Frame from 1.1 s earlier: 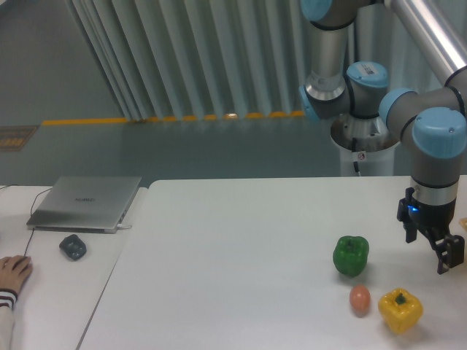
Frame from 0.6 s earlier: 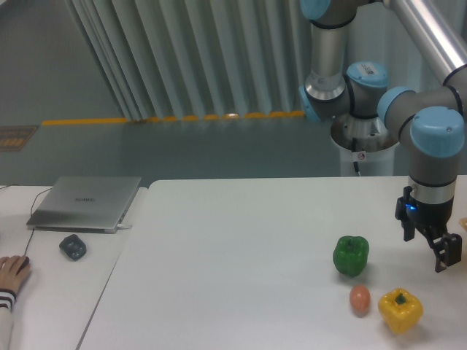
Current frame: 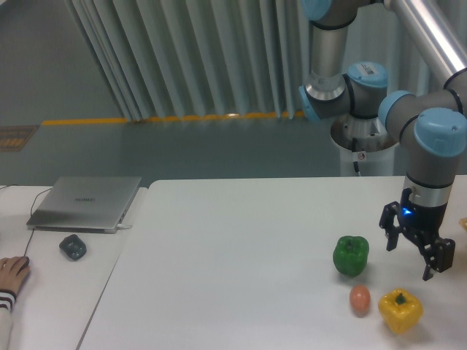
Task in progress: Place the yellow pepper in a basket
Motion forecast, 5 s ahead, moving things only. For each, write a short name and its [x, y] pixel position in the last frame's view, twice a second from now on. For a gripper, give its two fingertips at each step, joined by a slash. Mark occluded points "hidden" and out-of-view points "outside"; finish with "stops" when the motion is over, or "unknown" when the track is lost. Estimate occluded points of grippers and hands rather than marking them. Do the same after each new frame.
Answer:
yellow bell pepper: [401, 311] [401, 311] [401, 311] [401, 311] [401, 311] [401, 309] [416, 291] [447, 258] [465, 230] [466, 222] hidden
gripper: [431, 273]/[396, 246] [429, 286]/[392, 261] [426, 308]/[390, 281] [424, 316]/[388, 289] [423, 319]/[386, 291] [415, 314]/[393, 298] [420, 301]/[400, 288] [462, 261]/[441, 247] outside outside outside

